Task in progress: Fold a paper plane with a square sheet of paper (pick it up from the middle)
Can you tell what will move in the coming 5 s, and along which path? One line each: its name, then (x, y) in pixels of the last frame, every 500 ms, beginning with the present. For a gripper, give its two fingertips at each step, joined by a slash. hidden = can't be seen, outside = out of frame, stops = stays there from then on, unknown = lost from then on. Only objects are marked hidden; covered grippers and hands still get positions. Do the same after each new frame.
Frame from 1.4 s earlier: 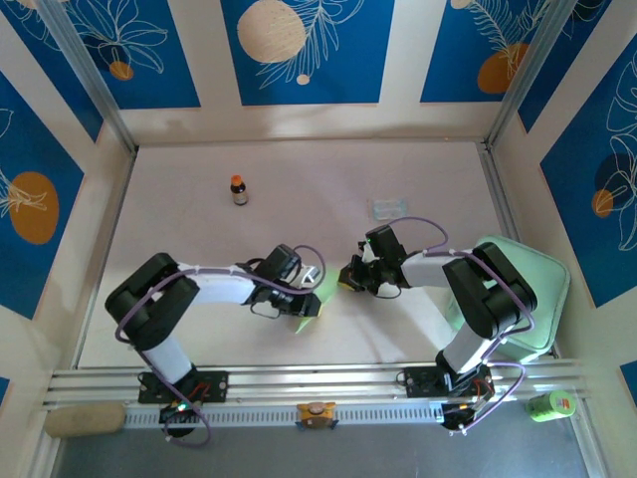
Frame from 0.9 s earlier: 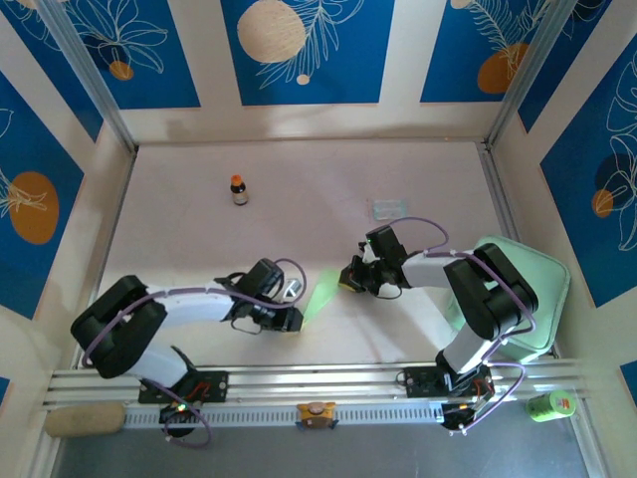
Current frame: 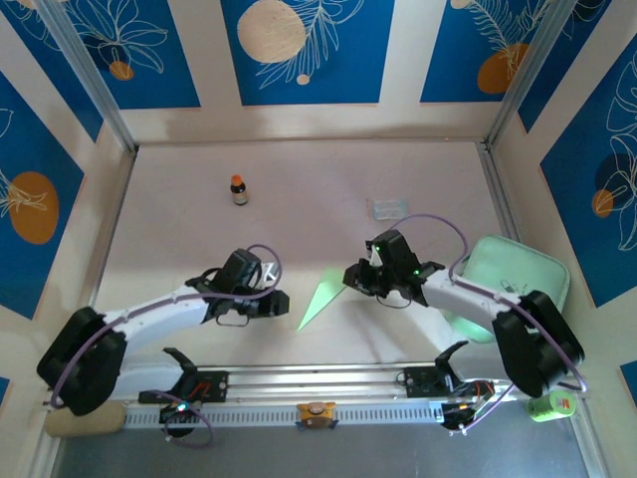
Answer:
green paper plane: (327, 292) (327, 292) (327, 292) (327, 292) (327, 292) (327, 292) (327, 292) (327, 292) (327, 293) (327, 294) (309, 266)
robot's left gripper: (281, 309)/(289, 308) (300, 299)/(306, 297) (305, 302)/(311, 301) (304, 304)/(310, 302) (303, 299)/(310, 298) (307, 305)/(314, 304) (314, 309)/(321, 308) (315, 312)/(322, 311) (315, 314)/(322, 314) (320, 314)/(324, 314) (305, 287)/(306, 287)
robot's right gripper: (345, 280)/(349, 282) (347, 298)/(353, 301) (341, 303)/(346, 306) (335, 302)/(340, 304) (333, 304)/(338, 306) (332, 305)/(336, 307) (332, 306)/(336, 307) (335, 306)/(338, 308) (333, 306)/(336, 307) (333, 305)/(336, 307) (338, 299)/(341, 300)

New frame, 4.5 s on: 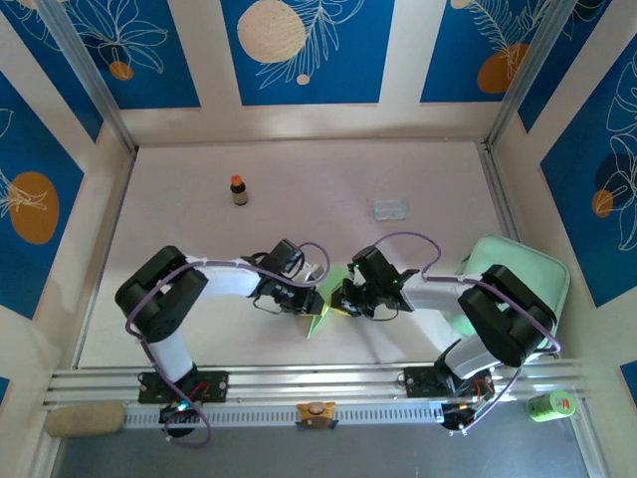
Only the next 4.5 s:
green paper plane: (327, 294) (309, 266) (296, 274) (292, 278) (292, 277) (293, 277) (290, 275) stops
robot's left gripper: (320, 314)/(324, 314) (304, 286)/(305, 286) (286, 292)/(288, 292) (283, 295)/(288, 296) (282, 295)/(291, 296) (281, 294)/(294, 294) (278, 292)/(293, 293) (260, 268)/(286, 267) (176, 242)/(213, 242) (180, 238)/(215, 237)
robot's right gripper: (333, 305)/(336, 307) (338, 299)/(342, 300) (339, 302)/(343, 304) (339, 304)/(342, 305) (340, 303)/(344, 304) (350, 293)/(354, 295) (362, 286)/(367, 288) (385, 248)/(401, 252) (403, 237)/(426, 235) (403, 222)/(435, 221)

